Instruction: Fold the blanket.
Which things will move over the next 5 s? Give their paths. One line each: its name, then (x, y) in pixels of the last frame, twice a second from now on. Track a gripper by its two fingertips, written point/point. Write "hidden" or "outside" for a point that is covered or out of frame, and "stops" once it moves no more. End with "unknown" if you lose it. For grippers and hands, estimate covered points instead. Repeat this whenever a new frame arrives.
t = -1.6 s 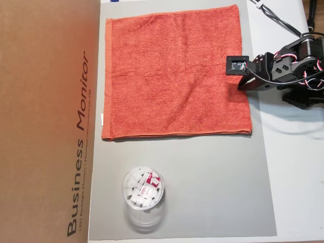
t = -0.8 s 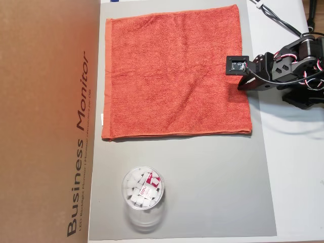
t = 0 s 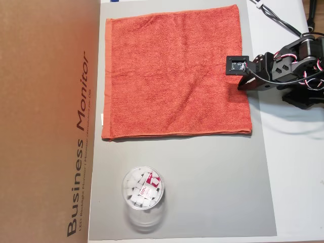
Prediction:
gripper: (238, 88)/(238, 88) (236, 84)/(236, 83) (237, 69)/(237, 69) (238, 48)/(238, 48) (247, 15)/(247, 15) outside outside outside outside outside outside

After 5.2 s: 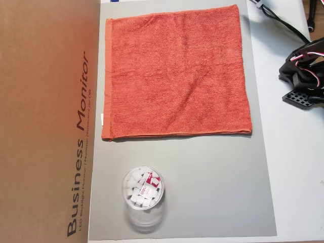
gripper: outside (236, 2)/(248, 0) (230, 10)/(242, 7) (228, 6)/(239, 1) (224, 9)/(234, 4) (228, 13)/(238, 7) (227, 15)/(237, 9) (226, 14)/(233, 10) (229, 13)/(230, 12) (235, 12)/(235, 12) (232, 7)/(232, 7)

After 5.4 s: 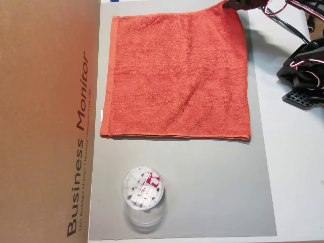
orange-red towel: (177, 75) (175, 76) (171, 79) (167, 83) (164, 86) (163, 89) (162, 91) (160, 93) (157, 96) stops
gripper: (224, 6)/(224, 6) outside (192, 2)/(192, 2) outside (146, 28)/(146, 28) (130, 53)/(130, 53) (122, 82)/(122, 82) (111, 94)/(111, 94) (113, 119)/(113, 119) (115, 123)/(115, 123) (117, 127)/(117, 127)

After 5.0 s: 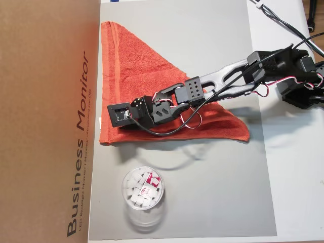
gripper: (117, 127)/(117, 127) (119, 129)/(119, 128) (120, 137)/(116, 127) (116, 138)/(112, 127) (122, 127)/(116, 115) (139, 113)/(133, 101) (163, 88)/(160, 74) (198, 77)/(194, 62) (223, 77)/(215, 66) (233, 94)/(223, 87) (241, 109)/(230, 108)

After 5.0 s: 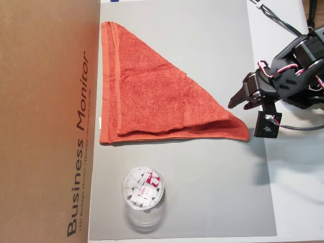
gripper: (241, 109)/(230, 108) (245, 107)/(234, 109) (240, 114)/(229, 116) (234, 118)/(224, 120) (226, 124)/(216, 126) (225, 126)/(218, 127) (230, 122)/(217, 124) (240, 121)/(227, 125) (236, 126)/(224, 129) (235, 126)/(232, 127) (232, 130)/(232, 130)

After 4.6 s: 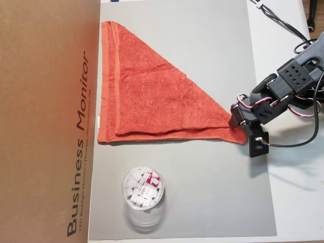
orange-red towel: (155, 96) (156, 97) (157, 98) (170, 104) (174, 105) (176, 104) (174, 101) (173, 96) (173, 90) (171, 83) (167, 77)
gripper: (233, 127)/(232, 128) (233, 131)/(233, 131) (237, 134)/(236, 134) (251, 148)/(250, 148) (256, 146)/(256, 146) (254, 137)/(253, 136) (248, 124)/(247, 123) (242, 103)/(241, 102) (236, 74)/(235, 73) (218, 43)/(218, 42) (190, 15)/(190, 14)

